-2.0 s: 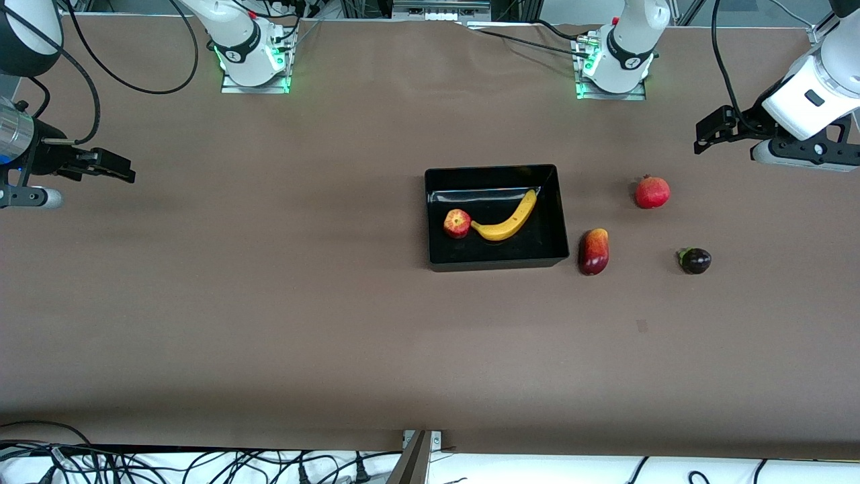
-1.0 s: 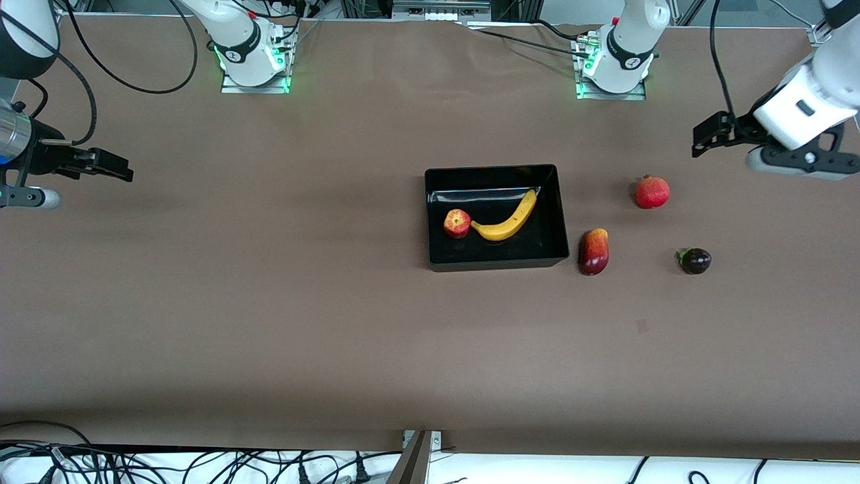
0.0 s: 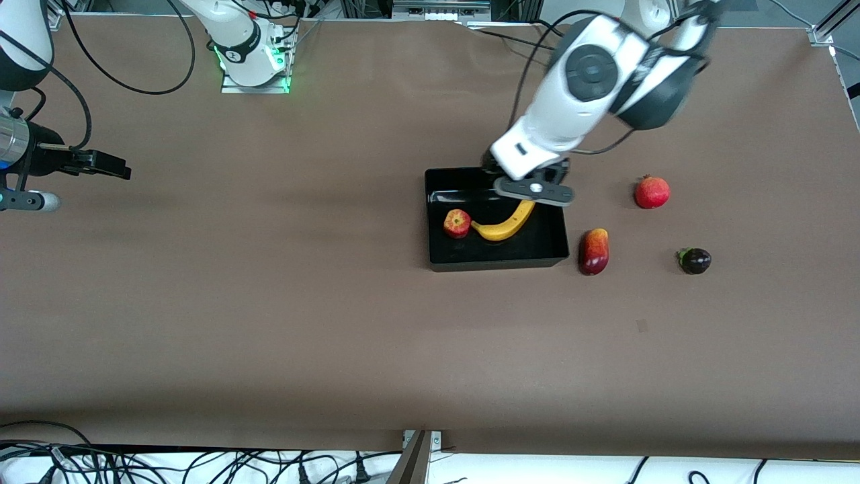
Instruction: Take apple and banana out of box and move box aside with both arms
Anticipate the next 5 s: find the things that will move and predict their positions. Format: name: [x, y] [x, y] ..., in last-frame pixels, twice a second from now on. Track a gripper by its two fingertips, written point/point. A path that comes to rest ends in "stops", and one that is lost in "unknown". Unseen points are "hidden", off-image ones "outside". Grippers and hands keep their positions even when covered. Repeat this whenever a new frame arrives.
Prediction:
red-yellow apple: [457, 223] [457, 223] [457, 223] hidden hidden hidden [458, 227] hidden [633, 225] stops
robot's left gripper: [492, 176]/[534, 184] [439, 197]/[475, 208] [441, 208]/[475, 218] [441, 212]/[474, 222] [443, 217]/[473, 226] [441, 219]/[463, 226] [474, 210]/[499, 219] [576, 210]/[600, 224] [623, 213]/[645, 226] [622, 219]/[643, 231] [618, 219]/[642, 234]

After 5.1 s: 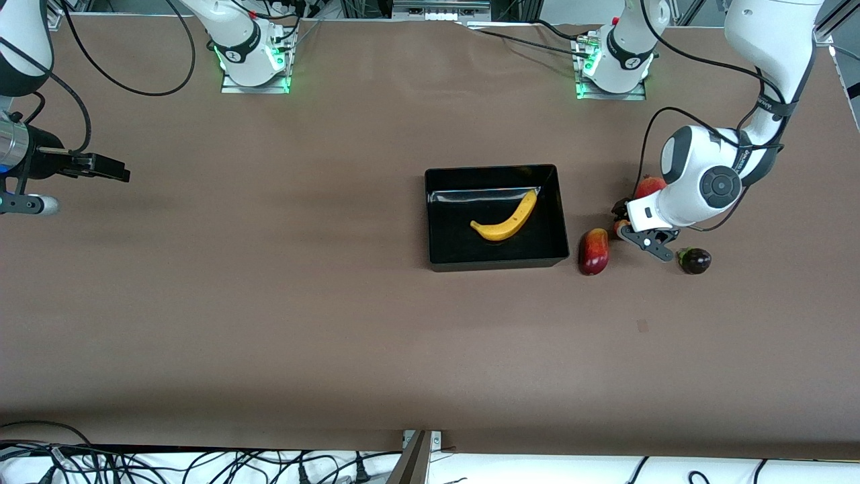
robot's left gripper: [618, 219]/[644, 235] [617, 201]/[649, 222] [554, 184]/[590, 199] [513, 181]/[548, 195] [508, 188]/[541, 201] [504, 201]/[536, 216] [504, 206]/[535, 221] [503, 206]/[534, 221] [500, 204]/[530, 218] [498, 205]/[526, 219] [506, 211]/[513, 214]

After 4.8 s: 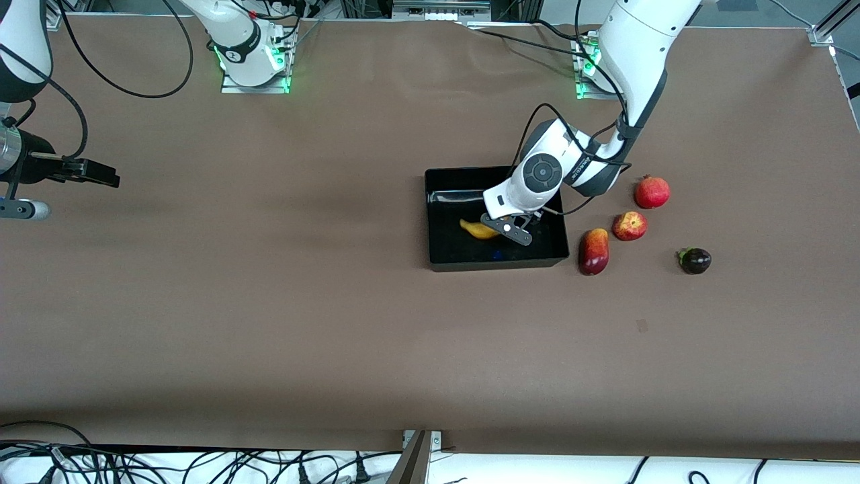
yellow banana: [499, 221] [501, 223] [511, 227] [524, 230] [576, 244] [630, 268] [638, 274] [640, 278] [623, 276] stops
robot's left gripper: [503, 209]/[516, 215] [509, 214]/[509, 214] [515, 222]/[516, 222] [535, 215]/[536, 215] [585, 231]/[585, 231] [641, 260]/[641, 260] [646, 277]/[648, 278] [644, 276]/[665, 291] [665, 257]/[696, 279] [711, 215]/[749, 240] [737, 144]/[791, 161]
robot's right gripper: [67, 177]/[115, 182] [70, 174]/[118, 178] [71, 173]/[119, 177] [71, 173]/[119, 178] [74, 173]/[122, 177] [123, 184]/[170, 182] [234, 212]/[277, 213] [312, 226]/[350, 229] [406, 214]/[444, 212] [428, 212]/[448, 210] [431, 220]/[432, 220]

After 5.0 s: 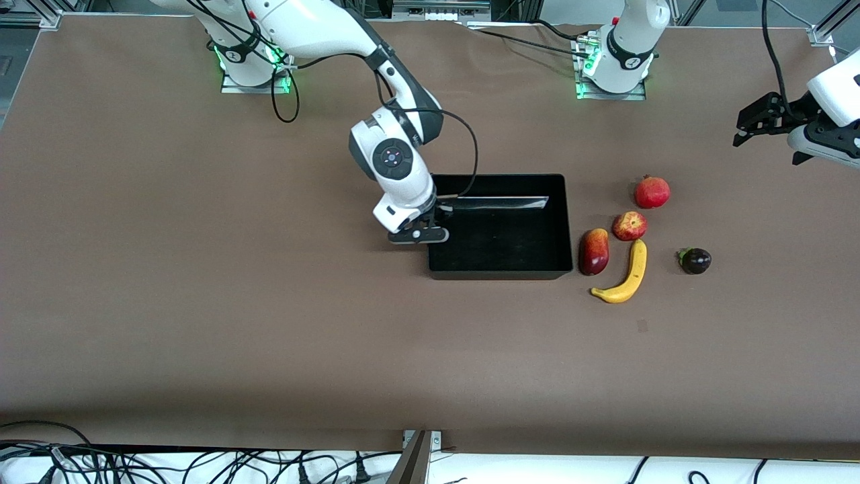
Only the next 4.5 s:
black plastic box: [499, 226] [402, 245] [316, 260] [289, 257] [262, 253] [250, 251] stops
robot's left gripper: [737, 144]/[791, 161] [729, 147]/[783, 159] [727, 146]/[780, 158] [720, 143]/[774, 155] [731, 143]/[786, 154] stops
robot's right gripper: [431, 220]/[432, 220] [359, 240]/[361, 240] [236, 254]/[237, 254] [189, 249]/[191, 249] [160, 242]/[180, 241] [92, 219]/[139, 215] [66, 193]/[118, 186] [56, 180]/[106, 176] [44, 171]/[95, 169] [53, 172]/[102, 169]

